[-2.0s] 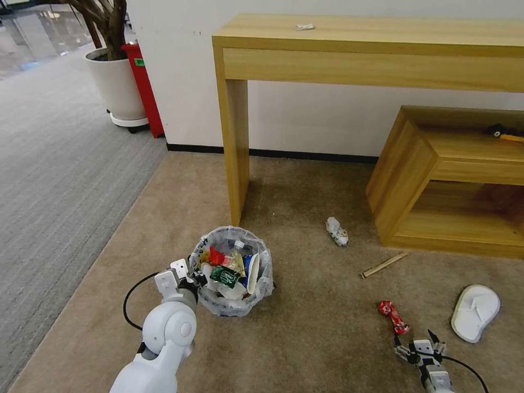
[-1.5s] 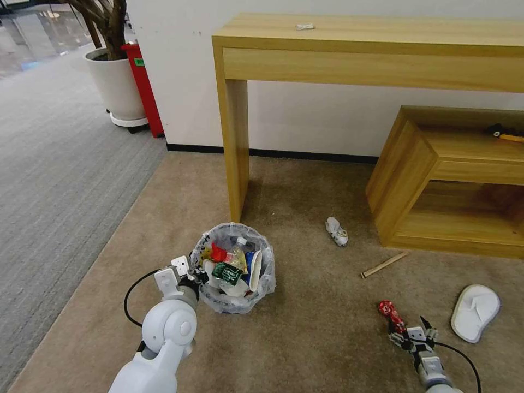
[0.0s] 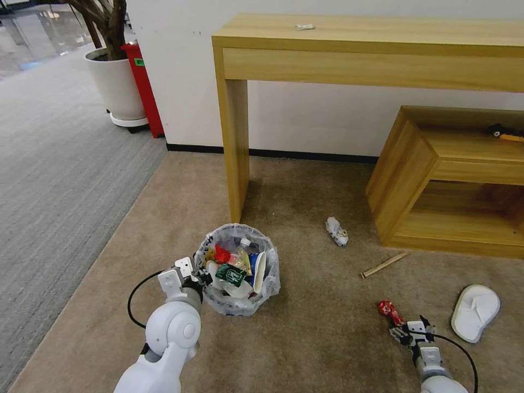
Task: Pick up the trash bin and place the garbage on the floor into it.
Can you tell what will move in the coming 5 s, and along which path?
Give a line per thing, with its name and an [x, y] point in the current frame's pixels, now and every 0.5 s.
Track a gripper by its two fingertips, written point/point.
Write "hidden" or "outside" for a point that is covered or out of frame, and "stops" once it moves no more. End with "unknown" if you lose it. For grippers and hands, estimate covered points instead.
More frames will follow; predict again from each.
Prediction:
trash bin with plastic liner: [237, 269] [237, 268] [237, 267] [237, 268] [237, 270] [240, 269] [242, 267] [243, 266] [248, 266] stops
crushed red can: [392, 317] [392, 317] [392, 316] [388, 304] [371, 263] [336, 222] [293, 220] [266, 244] [263, 256] [258, 269] [253, 276]
robot's left gripper: [204, 269]/[204, 269] [203, 268]/[203, 267] [204, 266]/[204, 266] [203, 267]/[203, 267] [204, 270]/[204, 270] [208, 267]/[208, 267] [211, 265]/[211, 265] [211, 265]/[211, 265] [217, 265]/[217, 265] [219, 266]/[219, 266] [214, 269]/[214, 269]
robot's right gripper: [421, 317]/[392, 319] [413, 320]/[387, 321] [405, 319]/[392, 320] [403, 313]/[390, 314] [389, 265]/[376, 267] [348, 219]/[334, 223] [297, 216]/[286, 221] [266, 244]/[256, 251] [269, 250]/[255, 260] [280, 236]/[255, 250] [352, 197]/[322, 200]

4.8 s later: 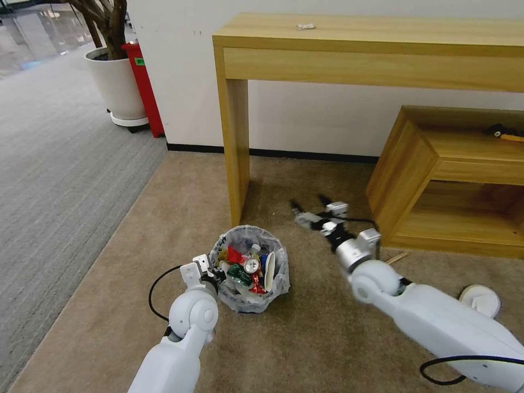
trash bin with plastic liner: [249, 269] [243, 268] [241, 268] [238, 269] [239, 269] [239, 270] [240, 270] [241, 269] [240, 268] [238, 266] [236, 264]
crushed red can: [255, 277] [250, 275] [247, 274] [244, 277] [245, 277] [245, 277] [247, 276] [248, 276] [247, 276] [245, 275] [242, 273]
crumpled white plastic bag: hidden hidden [337, 232] [337, 232] [337, 232] [337, 236] [342, 252] stops
long tan stick: [385, 264] [385, 264] [385, 264] [385, 264] [385, 264] [386, 269] [394, 289] stops
robot's left gripper: [217, 269]/[217, 269] [209, 267]/[209, 267] [209, 267]/[209, 267] [204, 267]/[204, 267] [207, 268]/[207, 268] [207, 268]/[207, 268] [208, 268]/[208, 268] [208, 269]/[209, 269] [208, 264]/[208, 264] [205, 264]/[205, 264] [202, 261]/[202, 261]
robot's right gripper: [318, 196]/[291, 202] [411, 218]/[377, 220] [440, 260]/[402, 258] [432, 258]/[395, 257] [431, 258]/[395, 258] [428, 257]/[392, 257] [421, 256]/[386, 257] [397, 264]/[367, 267] [395, 275]/[368, 276] [374, 254]/[348, 256] [362, 255]/[338, 257]

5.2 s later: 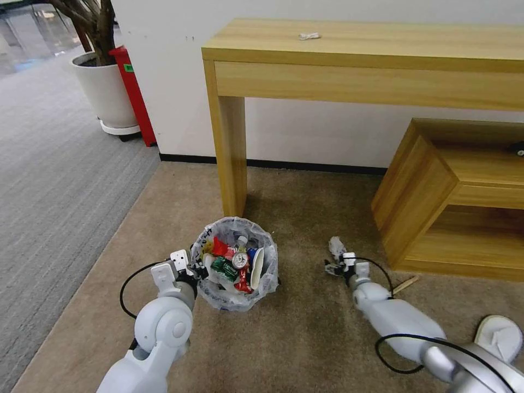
trash bin with plastic liner: [235, 264] [235, 263] [236, 262] [237, 261] [237, 262] [236, 263] [238, 268] [236, 266] [240, 260] [244, 259] [248, 260]
crushed red can: [242, 273] [242, 272] [243, 271] [244, 271] [244, 271] [243, 272] [244, 276] [241, 274] [245, 268] [249, 267] [253, 269]
crumpled white plastic bag: [342, 254] [340, 253] [337, 252] [335, 250] [335, 248] [337, 242] [336, 225] [318, 200] [295, 203] [277, 221] [261, 235]
robot's left gripper: [200, 261]/[200, 261] [198, 258]/[199, 258] [201, 258]/[201, 258] [202, 257]/[203, 257] [203, 258]/[203, 258] [202, 260]/[202, 260] [205, 265]/[205, 265] [203, 261]/[203, 261] [208, 255]/[208, 255] [211, 251]/[211, 251] [218, 254]/[219, 254]
robot's right gripper: [348, 258]/[324, 260] [349, 259]/[325, 261] [356, 261]/[335, 263] [351, 262]/[337, 263] [343, 262]/[339, 263] [347, 257]/[347, 257] [343, 240]/[343, 240] [329, 219]/[329, 219] [309, 226]/[309, 226] [290, 254]/[290, 254] [267, 255]/[267, 255]

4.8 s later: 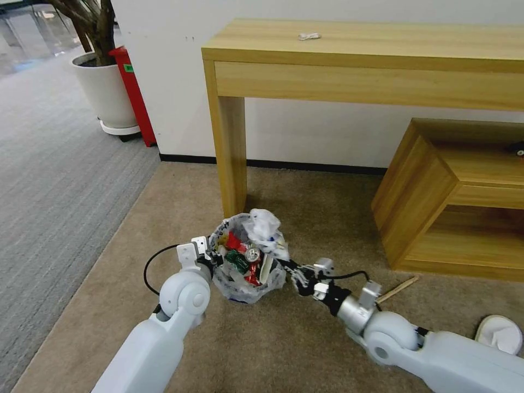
trash bin with plastic liner: [247, 259] [250, 261] [249, 263] [245, 265] [238, 266] [235, 268] [233, 270] stops
crushed red can: [252, 267] [255, 271] [253, 274] [250, 276] [243, 277] [240, 278] [239, 280] [238, 284] stops
crumpled white plastic bag: [267, 234] [252, 236] [244, 240] [239, 252] [232, 255] [230, 257] [228, 260] stops
robot's left gripper: [215, 252]/[216, 252] [217, 253]/[218, 253] [215, 256]/[215, 256] [212, 257]/[212, 257] [205, 260]/[205, 260] [200, 260]/[200, 260] [201, 264]/[201, 264] stops
robot's right gripper: [278, 259]/[277, 259] [262, 258]/[261, 258] [265, 255]/[256, 260] [278, 244]/[256, 257] [340, 197]/[312, 201] [405, 226]/[375, 217] [431, 290]/[400, 275] [421, 307]/[392, 289] [411, 311]/[383, 294] [405, 309]/[378, 294] [391, 303]/[373, 294]

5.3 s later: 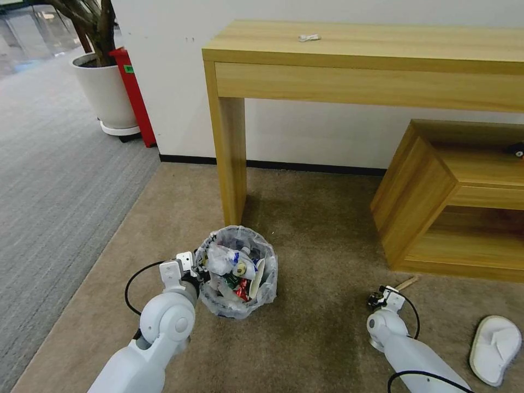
trash bin with plastic liner: [237, 272] [237, 273] [233, 273] [236, 271] [248, 266] [257, 261] [266, 257] [267, 264] [270, 267] stops
crushed red can: [242, 283] [242, 284] [237, 283] [240, 282] [252, 276] [261, 271] [269, 268] [271, 276] [273, 279] [272, 281] [270, 282]
crumpled white plastic bag: [232, 262] [232, 263] [227, 264] [231, 261] [242, 256] [252, 250] [261, 246] [262, 253] [265, 255] stops
long tan stick: [394, 291] [395, 292] [373, 263] [349, 237] [330, 211] [303, 203] [291, 218] [285, 222] [282, 225] [279, 231] [276, 240]
robot's left gripper: [202, 266]/[203, 266] [203, 266]/[204, 266] [198, 269]/[199, 269] [202, 267]/[203, 267] [215, 262]/[215, 262] [226, 254]/[226, 254] [233, 248]/[233, 248] [233, 252]/[233, 252] [237, 256]/[237, 256] stops
robot's right gripper: [386, 302]/[375, 296] [388, 303]/[388, 303] [371, 279]/[371, 279] [347, 251]/[347, 251] [332, 228]/[332, 228] [307, 221]/[307, 221] [296, 236]/[295, 236] [291, 237]/[290, 237] [287, 239]/[286, 239] [295, 237]/[281, 245] [303, 226]/[277, 238]

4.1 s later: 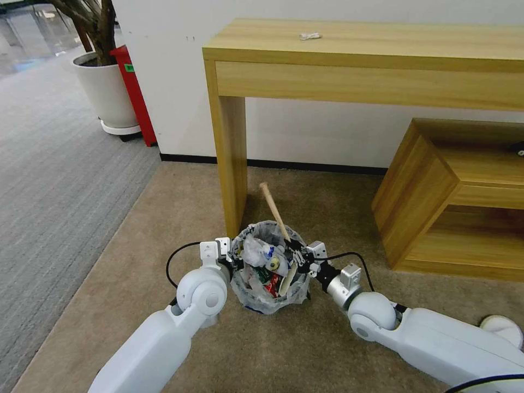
trash bin with plastic liner: [270, 267] [268, 269] [267, 270] [260, 271] [247, 270] [239, 269] [240, 272] [239, 270] [239, 269] [241, 271] [245, 274]
crushed red can: [273, 279] [271, 281] [269, 282] [263, 282] [251, 280] [243, 280] [245, 281] [244, 280] [244, 279] [246, 281] [250, 284]
crumpled white plastic bag: [265, 255] [263, 257] [262, 259] [256, 259] [242, 258] [235, 258] [235, 259] [234, 258] [234, 257] [236, 259] [240, 263]
long tan stick: [281, 225] [278, 234] [275, 241] [268, 241] [254, 240] [247, 240] [248, 241] [246, 239] [246, 238] [248, 240] [252, 245]
robot's left gripper: [237, 256]/[237, 256] [238, 257]/[238, 257] [234, 259]/[234, 259] [227, 261]/[227, 261] [214, 262]/[214, 262] [205, 260]/[205, 260] [208, 264]/[208, 264] [204, 262]/[204, 262] [206, 262]/[206, 262] [208, 263]/[208, 263] [212, 267]/[212, 267]
robot's right gripper: [288, 240]/[285, 241] [296, 237]/[279, 247] [303, 221]/[276, 232] [320, 197]/[290, 203] [384, 209]/[351, 208] [451, 257]/[411, 250] [474, 288]/[430, 278] [464, 287]/[421, 278] [461, 287]/[418, 279] [451, 289]/[410, 281] [435, 321]/[396, 302]

